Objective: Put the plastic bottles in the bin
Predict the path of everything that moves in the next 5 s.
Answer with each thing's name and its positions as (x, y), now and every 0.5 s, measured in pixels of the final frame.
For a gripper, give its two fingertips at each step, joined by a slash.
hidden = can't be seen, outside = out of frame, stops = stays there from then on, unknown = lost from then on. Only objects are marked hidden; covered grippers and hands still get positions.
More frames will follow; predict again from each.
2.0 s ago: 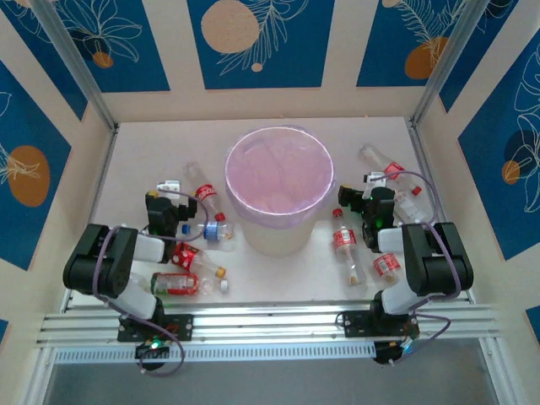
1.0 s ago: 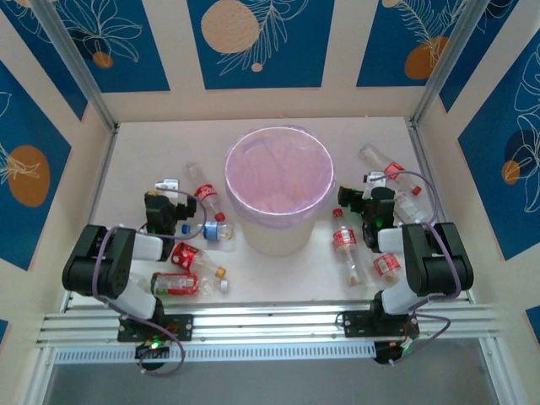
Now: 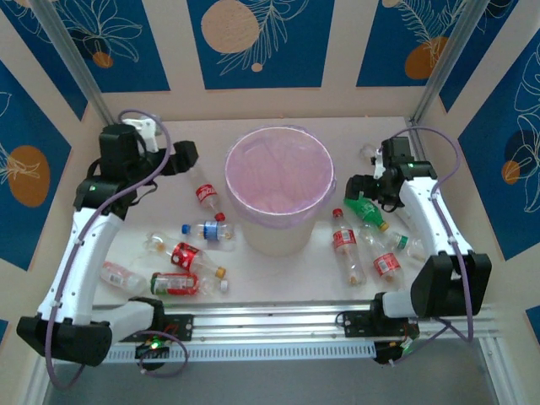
green plastic bottle with yellow cap: (365, 210) (363, 209) (361, 208) (359, 204) (354, 192) (316, 176) (278, 160) (269, 173) (272, 186) (268, 194) (269, 199)
clear cola bottle with red label: (347, 248) (344, 248) (341, 249) (337, 249) (327, 250) (331, 250) stops
robot's left gripper: (163, 152)/(191, 147) (200, 154)/(229, 155) (215, 159)/(242, 162) (216, 162)/(243, 165) (217, 160)/(244, 163) (219, 160)/(244, 163) (223, 160)/(240, 162) (229, 159)/(238, 160) stops
robot's right gripper: (357, 192)/(389, 198) (351, 204)/(380, 208) (348, 211)/(373, 214) (350, 212)/(368, 213) (360, 185)/(378, 186) (349, 134)/(371, 133) (270, 164)/(287, 156) (263, 177)/(280, 169) (266, 193)/(281, 186) (264, 202)/(278, 195) (264, 210)/(281, 202)

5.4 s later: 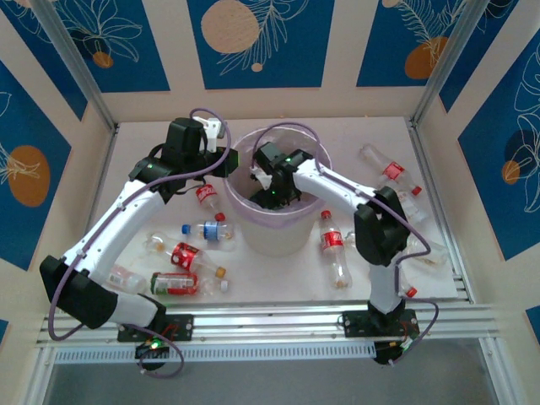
clear bottle with white label: (403, 205) (403, 205) (403, 205) (403, 205) (400, 209) (396, 208) (388, 192) (365, 158) (322, 137) (287, 156) (279, 179)
clear cola bottle with red label: (389, 168) (389, 168) (389, 168) (389, 168) (394, 163) (400, 158) (403, 156) (403, 156) hidden (403, 156) (403, 156)
robot's right gripper: (260, 211)/(285, 197) (274, 181)/(304, 163) (366, 164)/(401, 167) (392, 189)/(422, 197) (384, 201)/(411, 209) (388, 202)/(410, 208) (376, 195)/(394, 200) (356, 142)/(377, 145) (299, 127)/(319, 121) (265, 148)/(283, 140) (262, 179)/(279, 171)

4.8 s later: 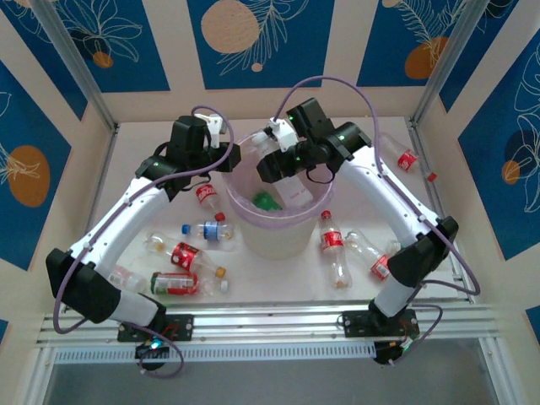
clear bottle with white label: (282, 172) (275, 188) (273, 199) (273, 205) (274, 210) stops
clear cola bottle with red label: (403, 156) (403, 156) (403, 156) (403, 156) (403, 156) hidden (403, 156) (403, 156) (403, 157) (396, 157) (386, 159)
robot's right gripper: (264, 169)/(281, 162) (262, 193)/(279, 186) (263, 206)/(278, 198) (258, 212)/(279, 200) (258, 194)/(283, 177) (290, 162)/(321, 146) (374, 130)/(410, 132) (392, 143)/(421, 149) (405, 142)/(431, 150) (390, 148)/(413, 156) (379, 163)/(401, 168)

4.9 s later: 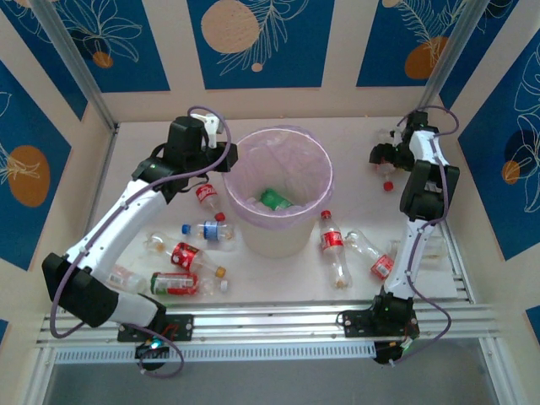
clear cola bottle with red label: (386, 159) (387, 159) (383, 126) (322, 101) (276, 138) (274, 168) (272, 181) (273, 188) (276, 195) stops
robot's right gripper: (378, 162)/(401, 168) (382, 162)/(397, 166) (375, 131)/(390, 135) (314, 110)/(328, 108) (270, 147)/(283, 141) (272, 179)/(284, 171) (273, 191)/(286, 182) (269, 203)/(286, 188) (263, 199)/(285, 180) (278, 162)/(309, 144) (352, 167)/(385, 173)

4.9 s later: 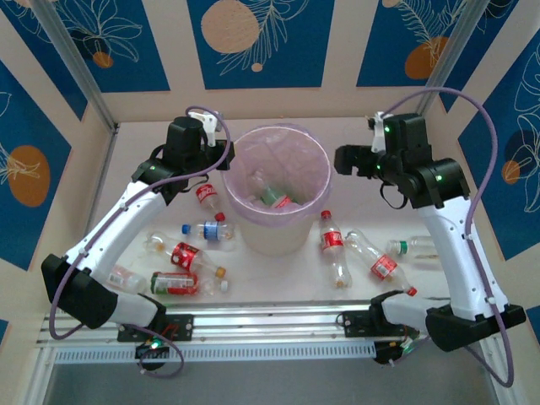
clear cola bottle with red label: (334, 250) (334, 250) (334, 250) (334, 251) (339, 243) (348, 219) (371, 160) (313, 139) (289, 153) (274, 175) (262, 193)
robot's right gripper: (345, 153)/(380, 156) (340, 224)/(364, 233) (325, 243)/(349, 251) (321, 254)/(346, 262) (324, 254)/(343, 259) (334, 221)/(353, 228) (362, 162)/(383, 166) (305, 130)/(325, 127) (269, 175)/(286, 172) (258, 189)/(280, 185) (254, 194)/(282, 188)

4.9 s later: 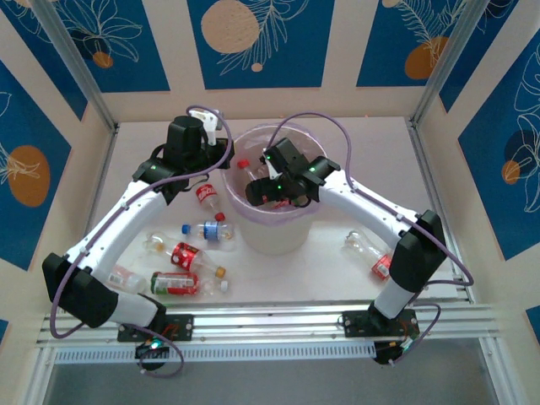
clear bottle with green band: (417, 247) (417, 247) (417, 247) (417, 247) (417, 247) (416, 246) (415, 243) (415, 241) (412, 229) (391, 192) (372, 157)
robot's right gripper: (254, 193)/(282, 187) (250, 187)/(280, 180) (282, 158)/(317, 153) (373, 202)/(407, 216) (393, 232)/(417, 257) (425, 233)/(437, 263) (422, 228)/(431, 257) (421, 231)/(429, 251) (418, 217)/(428, 234) (395, 175)/(408, 189) (375, 131)/(392, 143)

